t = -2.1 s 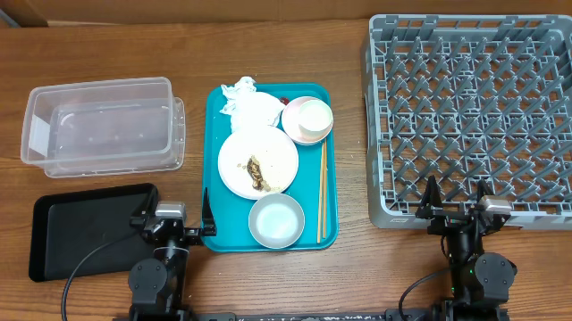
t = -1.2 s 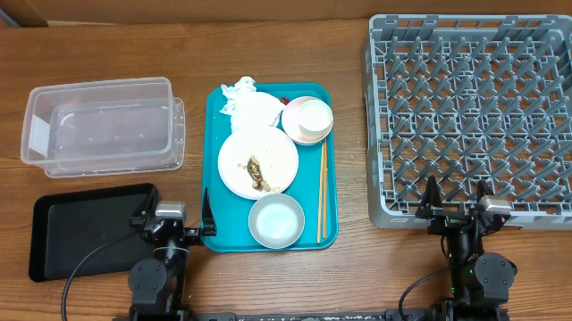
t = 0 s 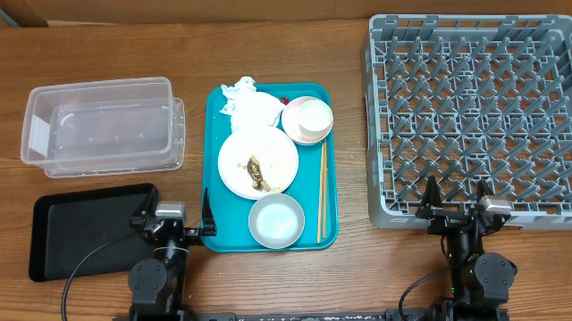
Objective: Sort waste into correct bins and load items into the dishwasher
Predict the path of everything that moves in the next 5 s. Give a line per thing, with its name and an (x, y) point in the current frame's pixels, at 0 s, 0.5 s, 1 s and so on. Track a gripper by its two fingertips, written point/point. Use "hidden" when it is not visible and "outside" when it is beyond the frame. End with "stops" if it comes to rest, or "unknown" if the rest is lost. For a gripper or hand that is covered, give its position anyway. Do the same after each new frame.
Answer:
robot's left gripper: (156, 188)/(205, 189) (178, 176)/(227, 191) (184, 170)/(235, 197) (205, 106)/(249, 134) (199, 80)/(244, 90) (209, 77)/(250, 84) (220, 95)/(257, 100) (229, 108)/(255, 109) (226, 105)/(248, 104) (242, 111)/(244, 111) (240, 104)/(240, 104)

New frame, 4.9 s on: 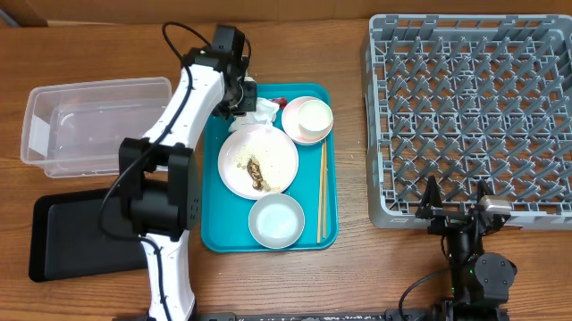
large white napkin: (254, 112) (239, 90) (125, 142) (88, 134) (97, 116) (119, 132) stops
robot's left gripper: (242, 110)/(242, 110) (216, 84)/(216, 84) (103, 148)/(103, 148) (64, 141)/(64, 141) (67, 133)/(83, 109) (95, 96)/(126, 72) (180, 57)/(227, 54) (208, 53)/(247, 52) (221, 76)/(255, 76) (218, 88)/(246, 87) (220, 88)/(246, 87)

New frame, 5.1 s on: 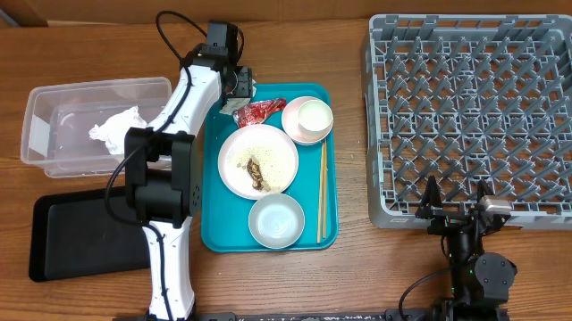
small crumpled white tissue: (238, 95) (238, 95) (235, 95) (205, 111) (175, 126) (146, 142) stops
robot's left gripper: (221, 88)/(246, 87) (230, 89)/(235, 88) (231, 79)/(231, 79) (202, 64)/(202, 64) (85, 83)/(87, 82) (87, 102)/(129, 74) (211, 57)/(247, 57) (245, 92)/(275, 98) (247, 102)/(276, 112) (250, 100)/(275, 109) (258, 111)/(262, 112)

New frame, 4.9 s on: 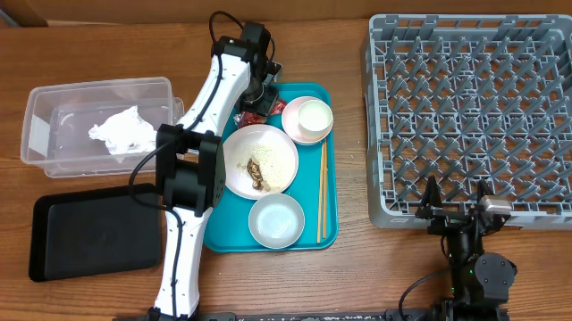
red foil wrapper: (259, 113) (253, 93) (147, 76) (107, 91) (101, 111) (99, 130) (97, 144) stops
robot's left gripper: (253, 109)/(268, 114) (252, 84)/(252, 84) (136, 52)/(136, 52) (96, 83)/(96, 83) (83, 119)/(83, 118) (71, 128)/(85, 113) (73, 130)/(96, 106) (115, 78)/(157, 56) (195, 85)/(244, 77) (257, 96)/(294, 98) (270, 92)/(310, 95)

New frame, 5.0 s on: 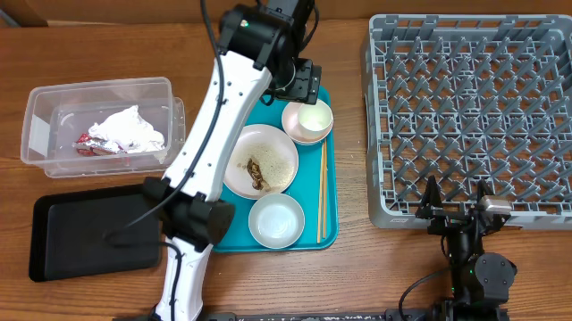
robot's left gripper: (270, 92)/(310, 95) (278, 99)/(307, 102) (270, 112)/(303, 115) (270, 119)/(303, 125) (239, 131)/(285, 140) (146, 121)/(189, 104) (91, 148)/(128, 118) (52, 170)/(83, 133) (42, 174)/(69, 134) stops
robot's right gripper: (432, 177)/(479, 181) (432, 177)/(479, 181) (432, 177)/(479, 181) (432, 177)/(479, 181) (432, 177)/(479, 181) (432, 177)/(479, 181) (432, 177)/(479, 181) (432, 177)/(479, 181) (432, 177)/(479, 181) (434, 174)/(482, 177) (417, 197)/(448, 169)

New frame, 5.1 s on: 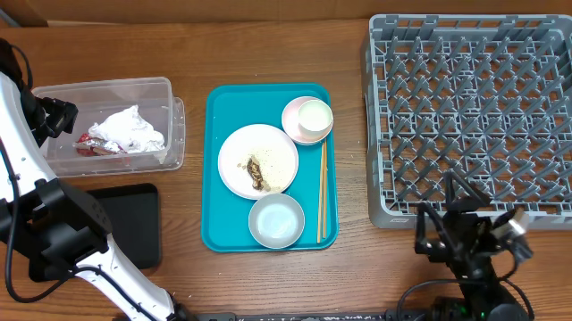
robot's right gripper: (424, 200)/(450, 171) (460, 182)/(474, 156) (413, 78)/(438, 71) (305, 85)/(350, 74) (260, 104)/(301, 88) (245, 111)/(282, 92) (258, 113)/(299, 96) (282, 108)/(314, 99) (287, 118)/(310, 112) (293, 119)/(304, 116) (297, 116)/(297, 116)

